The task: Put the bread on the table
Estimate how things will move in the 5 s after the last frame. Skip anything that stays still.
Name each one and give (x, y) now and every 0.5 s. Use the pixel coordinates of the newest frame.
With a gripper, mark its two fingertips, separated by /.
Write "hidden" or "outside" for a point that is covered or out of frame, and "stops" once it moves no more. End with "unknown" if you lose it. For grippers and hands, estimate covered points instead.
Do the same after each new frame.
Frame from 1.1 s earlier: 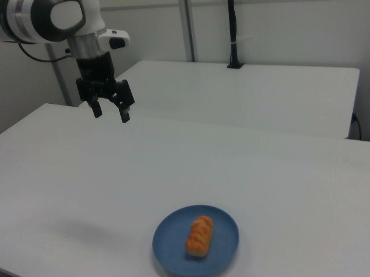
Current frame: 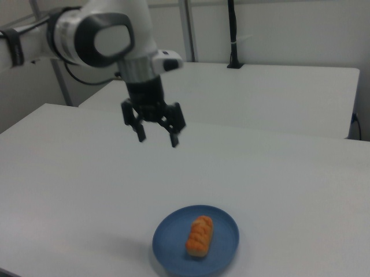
braided bread loaf: (200, 236) (200, 236) (200, 236) (200, 236) (198, 232) (177, 205) (155, 178) (118, 163) (58, 169) (26, 176) (16, 185)
black robot gripper: (142, 140)/(175, 146) (157, 172)/(189, 178) (173, 205)/(203, 210) (187, 235)/(215, 240) (192, 230)/(205, 235) (171, 203)/(183, 207) (150, 175)/(161, 180) (113, 161)/(124, 166) (54, 168)/(63, 172) (22, 175)/(31, 179) (13, 182)/(22, 187)

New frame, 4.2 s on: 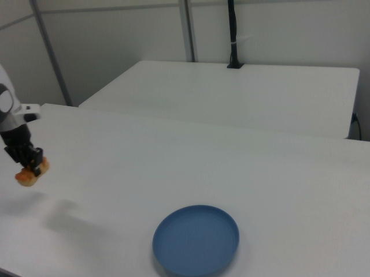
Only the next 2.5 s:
braided bread loaf: (32, 171) (22, 180) (11, 189) (1, 197) stops
black robot gripper: (28, 170)/(37, 175) (18, 178)/(27, 183) (9, 186)/(17, 191) (0, 191)/(9, 196) (7, 167)/(21, 171) (12, 148)/(31, 151)

